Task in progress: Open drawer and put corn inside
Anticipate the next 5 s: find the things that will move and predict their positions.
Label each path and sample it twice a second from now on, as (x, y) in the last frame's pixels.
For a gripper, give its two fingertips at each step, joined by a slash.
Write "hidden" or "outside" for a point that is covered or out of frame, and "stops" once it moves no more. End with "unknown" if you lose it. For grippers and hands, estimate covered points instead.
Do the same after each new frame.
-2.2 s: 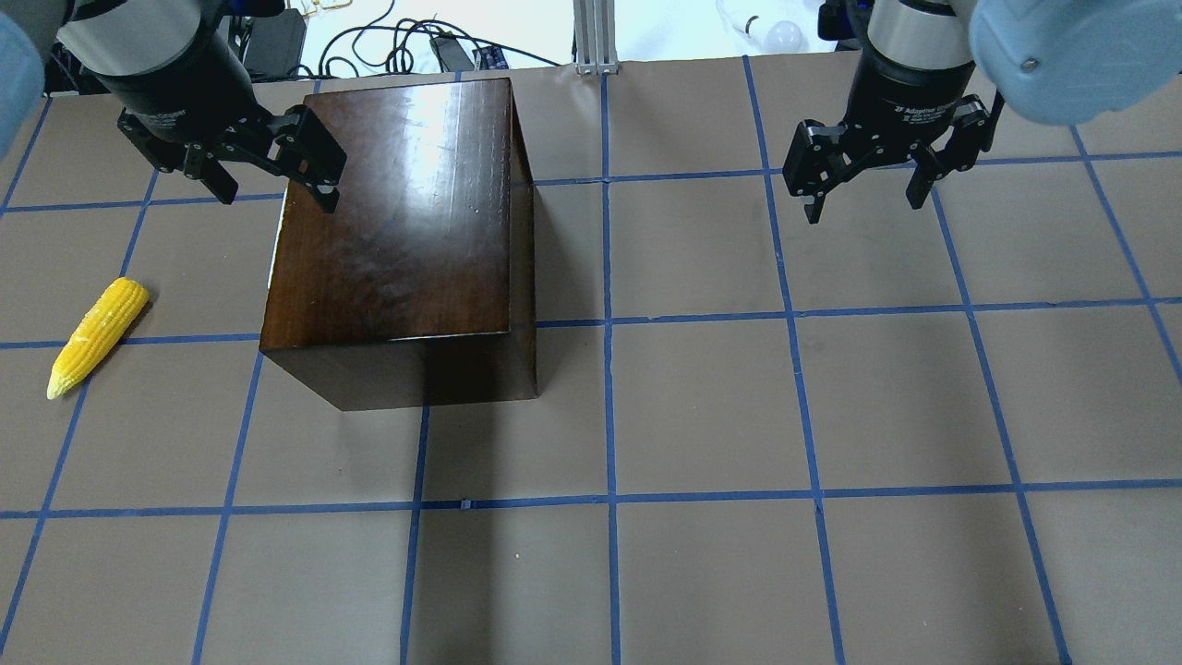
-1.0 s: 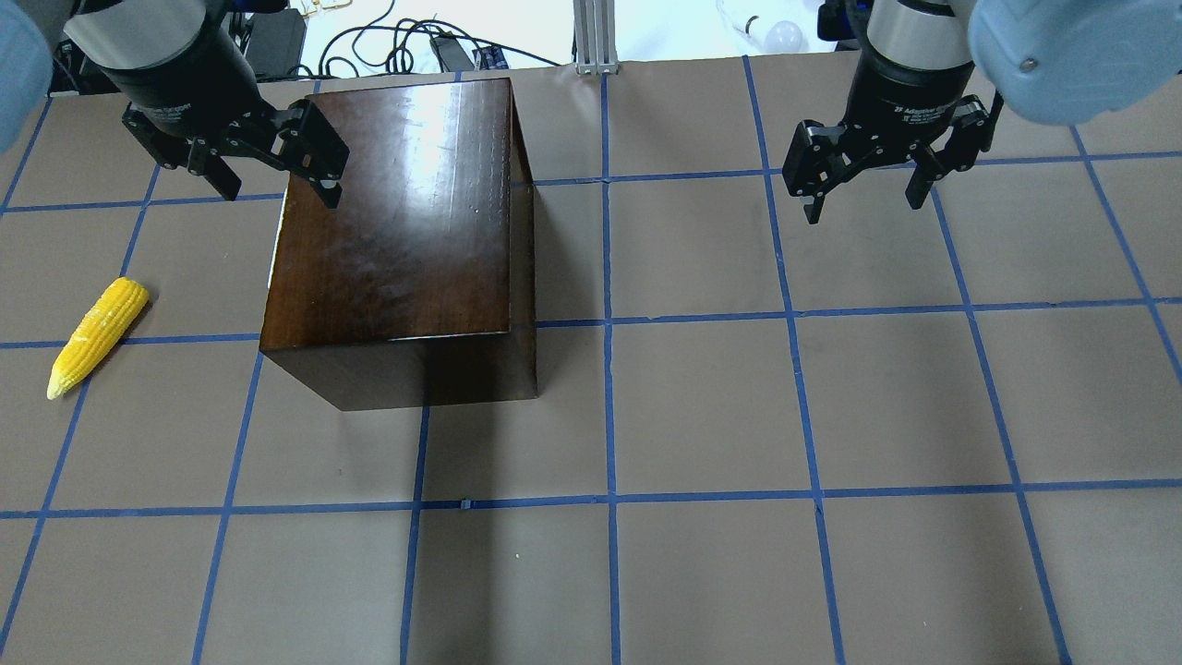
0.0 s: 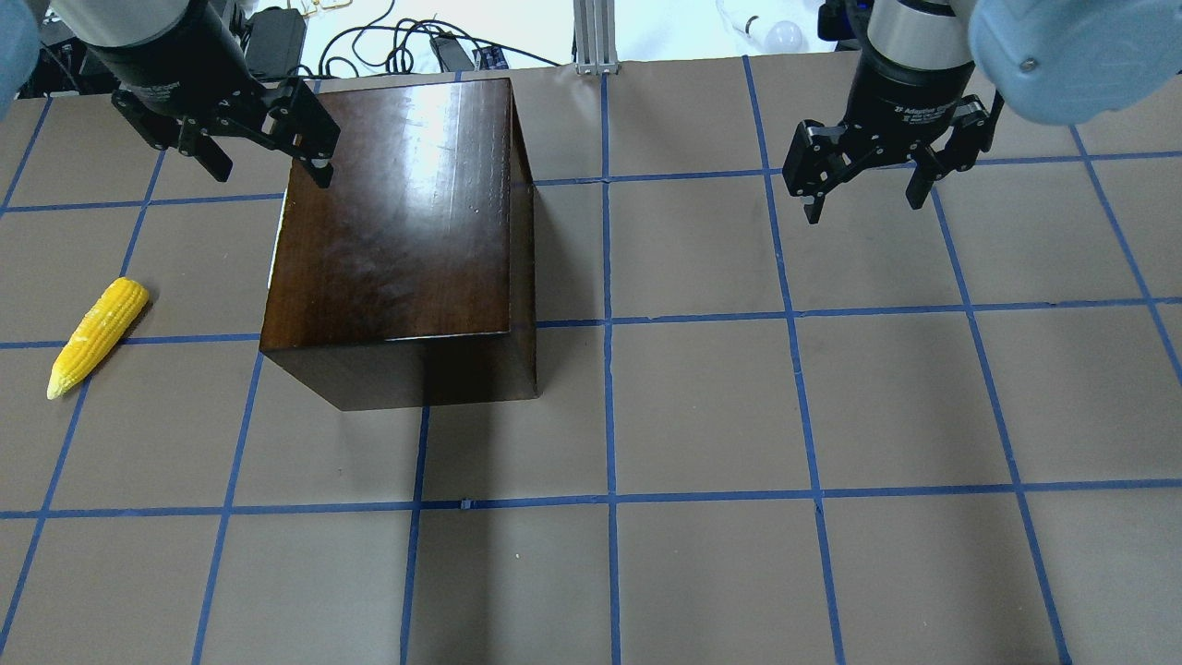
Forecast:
robot's left gripper: (232, 175)/(324, 180) (180, 180)/(265, 180) (144, 208)/(214, 199) (168, 230)/(224, 220) (204, 250)/(253, 241) (220, 254)/(268, 242) (228, 257)/(276, 241) (234, 256)/(282, 240) (238, 257)/(285, 241) (245, 267)/(293, 250) (246, 266)/(293, 251)

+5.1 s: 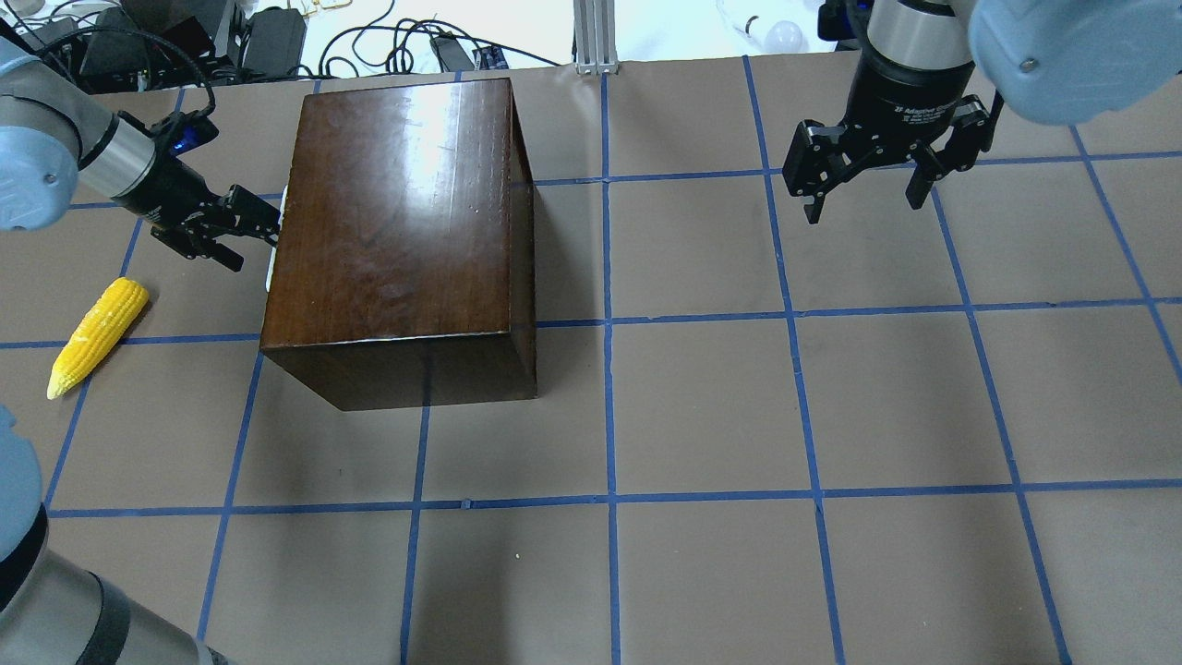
wooden drawer with white handle: (382, 248) (379, 248) (374, 248) (361, 248) (347, 249) (329, 249) (312, 250) (297, 251) stops
robot's left gripper: (245, 265)/(292, 250) (240, 260)/(288, 246) (233, 262)/(282, 248) (220, 266)/(271, 254) (203, 269)/(254, 256) (186, 270)/(237, 257) (171, 272)/(222, 258) (152, 275)/(205, 262) (136, 267)/(190, 253) (71, 252)/(131, 249) (40, 257)/(95, 271)

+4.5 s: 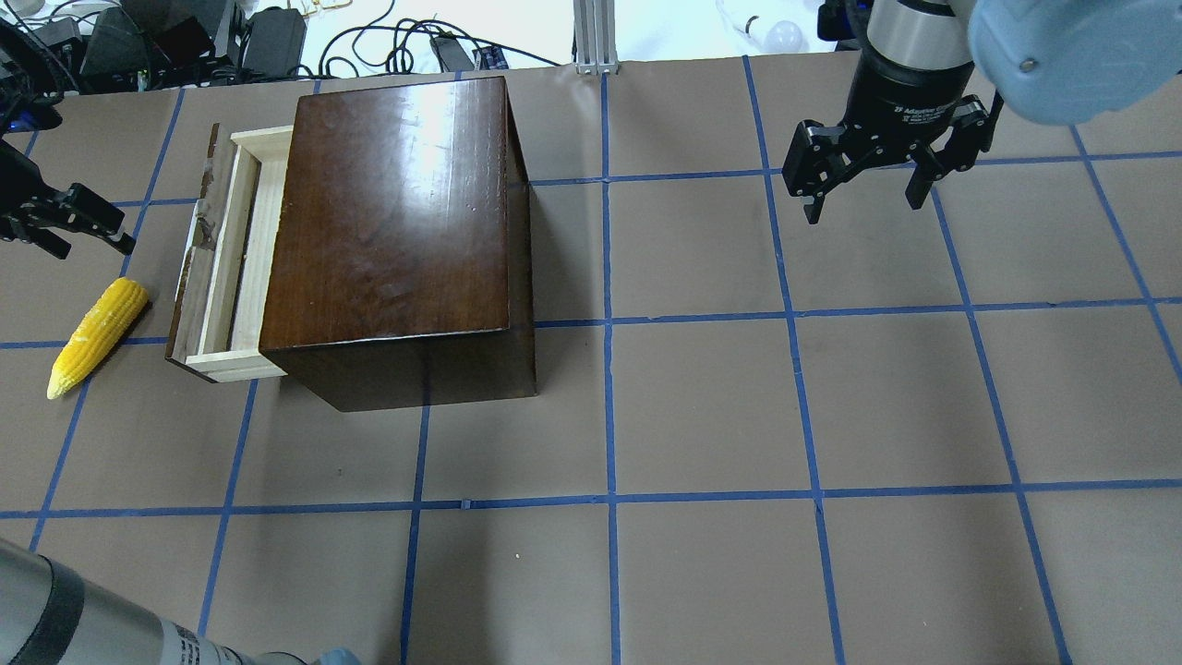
yellow corn cob: (98, 336) (98, 336) (98, 336) (98, 336) (86, 326) (75, 317) (63, 307) (31, 245) (95, 208) (170, 210) (203, 232)
robot's left gripper: (69, 252)/(129, 249) (40, 258)/(95, 272) (66, 292)/(111, 310) (77, 323)/(118, 339) (86, 331)/(117, 342) (90, 332)/(110, 338) (61, 307)/(83, 313) (2, 254)/(24, 257) (99, 205)/(124, 205) (198, 211)/(223, 208) (225, 233)/(249, 229)

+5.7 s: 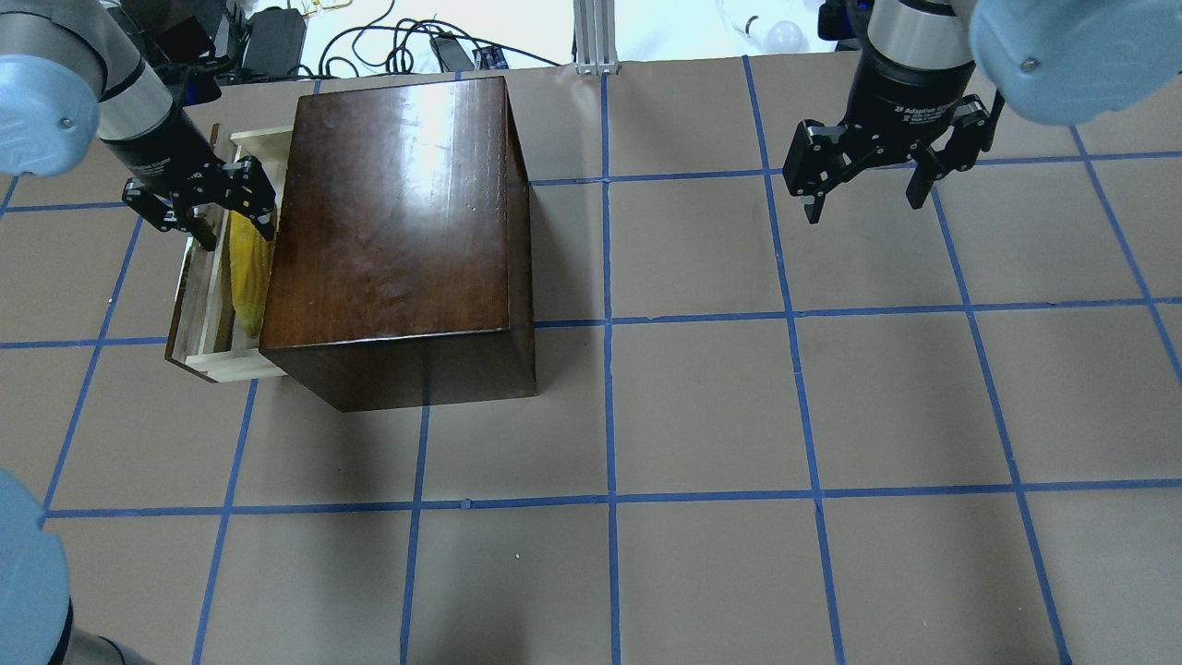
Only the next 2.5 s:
robot's left gripper: (221, 245)/(268, 237) (196, 236)/(268, 223) (184, 213)/(262, 201) (230, 189)/(320, 183) (269, 197)/(363, 196) (267, 199)/(362, 199)

